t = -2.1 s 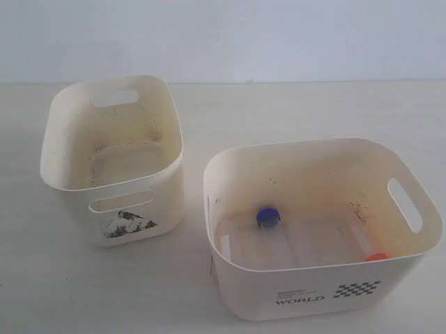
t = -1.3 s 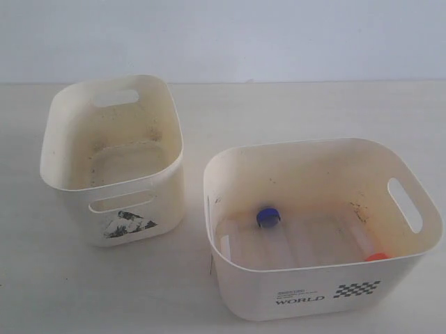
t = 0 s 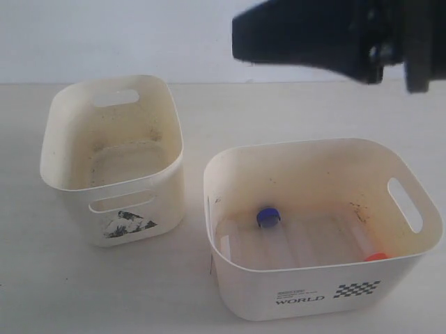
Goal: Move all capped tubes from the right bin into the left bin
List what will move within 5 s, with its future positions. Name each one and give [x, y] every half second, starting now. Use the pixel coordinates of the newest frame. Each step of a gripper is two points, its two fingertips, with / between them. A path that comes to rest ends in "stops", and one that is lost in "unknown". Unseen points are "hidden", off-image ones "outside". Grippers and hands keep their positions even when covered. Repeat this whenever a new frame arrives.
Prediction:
clear tube with blue cap: [275, 241] [275, 241] [275, 241] [275, 241] [275, 234] [245, 156] [166, 61] [114, 101] [111, 130] stops
clear tube with blue cap: [303, 249] [303, 249] [303, 249] [313, 249] [326, 249] [334, 249] stops
robot's right gripper: [246, 18]/[250, 19] [251, 210]/[297, 200] [250, 243]/[293, 233] [248, 253]/[287, 244] [256, 245]/[278, 240] [258, 179]/[282, 175] [121, 17]/[152, 27] [85, 80]/[139, 89] [104, 72]/[151, 70] [273, 123]/[308, 105] [314, 178]/[349, 161]

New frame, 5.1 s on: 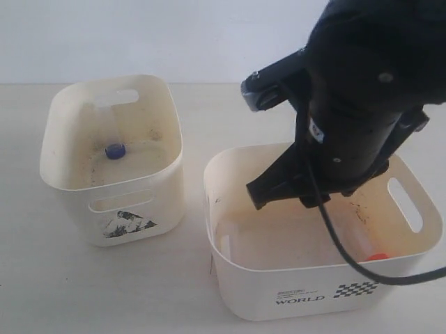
clear tube with blue cap: [333, 249] [333, 249] [333, 249] [333, 249] [333, 249] [331, 241] [321, 207] [196, 93] [122, 104] [124, 159] [133, 173]
robot's right gripper: [308, 194]/[342, 177] [316, 214]/[353, 202] [302, 240]/[355, 222] [302, 252]/[351, 233] [309, 264]/[347, 245] [325, 247]/[346, 235] [315, 191]/[339, 181] [196, 54]/[224, 56] [95, 79]/[124, 81] [90, 88]/[128, 89] [86, 102]/[143, 103]

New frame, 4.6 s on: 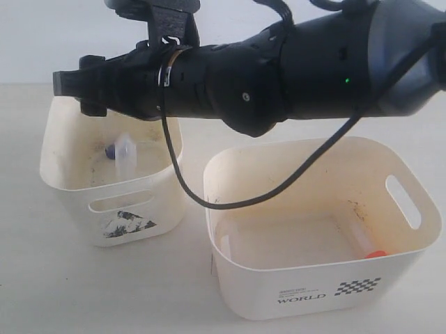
clear tube with blue cap: [126, 170] [135, 173] [143, 175] [150, 174] stops
clear tube with orange cap: [363, 237] [363, 237] [363, 237] [363, 237] [363, 237] [363, 237] [363, 237] [362, 235] [360, 232] [359, 229] [357, 225]
cream bin with WORLD print: [320, 225] [320, 225] [320, 225] [320, 225] [320, 225] [320, 225] [320, 225] [319, 223] [317, 221] [315, 219] [310, 217]
robot's right gripper: [80, 86]/[136, 89] [89, 104]/[146, 103] [168, 105]/[226, 83] [289, 167]/[342, 136] [257, 181]/[308, 172] [236, 183]/[283, 186] [223, 210]/[264, 216] [219, 228]/[260, 232] [218, 239]/[263, 243] [223, 240]/[260, 243] [216, 247]/[249, 248]

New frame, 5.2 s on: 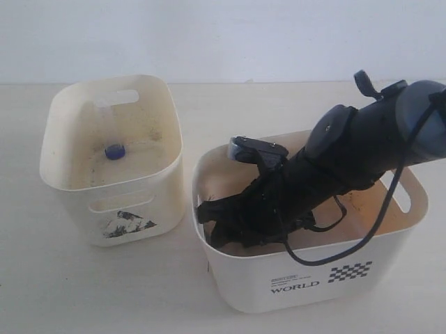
clear tube with orange cap: [230, 248] [230, 248] [229, 235] [219, 181] [209, 122] [189, 70] [128, 79] [135, 174] [145, 173] stops
robot's right gripper: [213, 245]/[244, 245] [218, 245]/[237, 246] [212, 217]/[232, 218] [212, 161]/[233, 163] [223, 79]/[246, 86] [180, 37]/[205, 48] [117, 49]/[144, 57] [79, 64]/[143, 77] [79, 37]/[96, 39] [102, 91]/[102, 91] [260, 143]/[260, 143]

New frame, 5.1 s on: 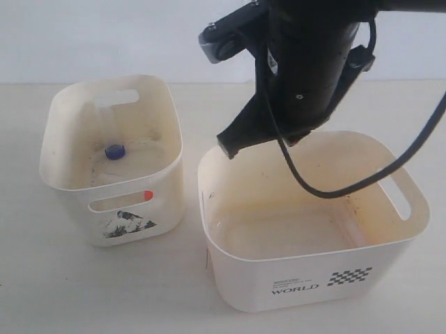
robot's right gripper: [281, 138]/[281, 138] [319, 170]/[336, 158] [293, 185]/[341, 155] [297, 205]/[342, 177] [310, 221]/[353, 191] [321, 222]/[366, 196] [319, 222]/[364, 196] [330, 242]/[373, 215] [328, 247]/[370, 220] [339, 237]/[357, 225] [343, 233]/[343, 233]

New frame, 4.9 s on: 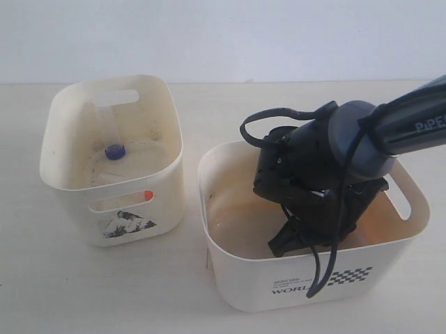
clear tube with orange cap: [353, 230] [353, 230] [353, 230] [353, 230] [353, 230] [353, 230] [353, 230] [351, 231] [346, 233] [340, 234] [338, 235]
robot's right gripper: [342, 233]/[342, 233] [343, 230]/[344, 230] [343, 182]/[344, 182] [310, 200]/[358, 173] [323, 224]/[364, 198] [317, 226]/[359, 202] [322, 232]/[362, 208] [333, 227]/[355, 214] [356, 207]/[356, 207] [357, 142]/[357, 142] [301, 206]/[359, 178]

